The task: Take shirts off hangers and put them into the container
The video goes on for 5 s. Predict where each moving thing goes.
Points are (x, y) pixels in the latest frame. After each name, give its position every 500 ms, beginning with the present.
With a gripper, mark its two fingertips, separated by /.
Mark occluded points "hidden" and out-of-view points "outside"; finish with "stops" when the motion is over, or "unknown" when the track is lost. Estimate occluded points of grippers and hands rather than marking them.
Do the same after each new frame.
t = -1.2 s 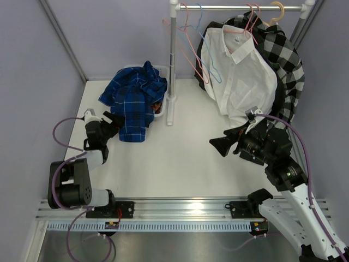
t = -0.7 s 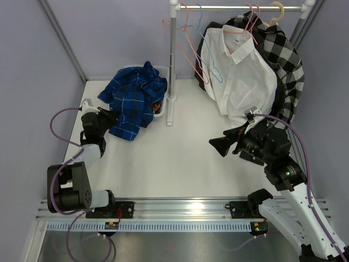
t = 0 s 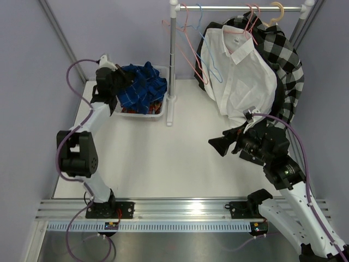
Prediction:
blue plaid shirt: (141, 87) (142, 90) (142, 90) (137, 91) (134, 92) (134, 92) (134, 90) (135, 85) stops
robot's left gripper: (135, 74)/(135, 74) (151, 95)/(151, 95) (153, 97)/(153, 97) (150, 99)/(153, 98) (137, 93)/(151, 89) (125, 107)/(134, 103) (131, 118)/(136, 116) (139, 109)/(144, 107) (137, 107)/(151, 103) (113, 82)/(128, 74) (103, 87)/(115, 79)

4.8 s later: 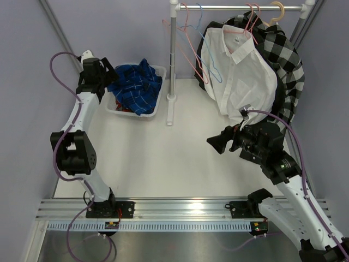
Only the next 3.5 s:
blue plaid shirt: (136, 87) (138, 87) (141, 88) stops
robot's left gripper: (101, 82)/(115, 74) (115, 85)/(117, 84) (129, 95)/(129, 95) (125, 104)/(135, 97) (110, 84)/(125, 75) (76, 113)/(99, 108) (73, 139)/(96, 134) (76, 142)/(99, 136)
robot's right gripper: (208, 139)/(221, 132) (207, 139)/(220, 132) (207, 139)/(220, 132) (207, 139)/(221, 132) (215, 136)/(229, 129) (249, 131)/(270, 127) (266, 140)/(290, 139) (264, 141)/(287, 139)

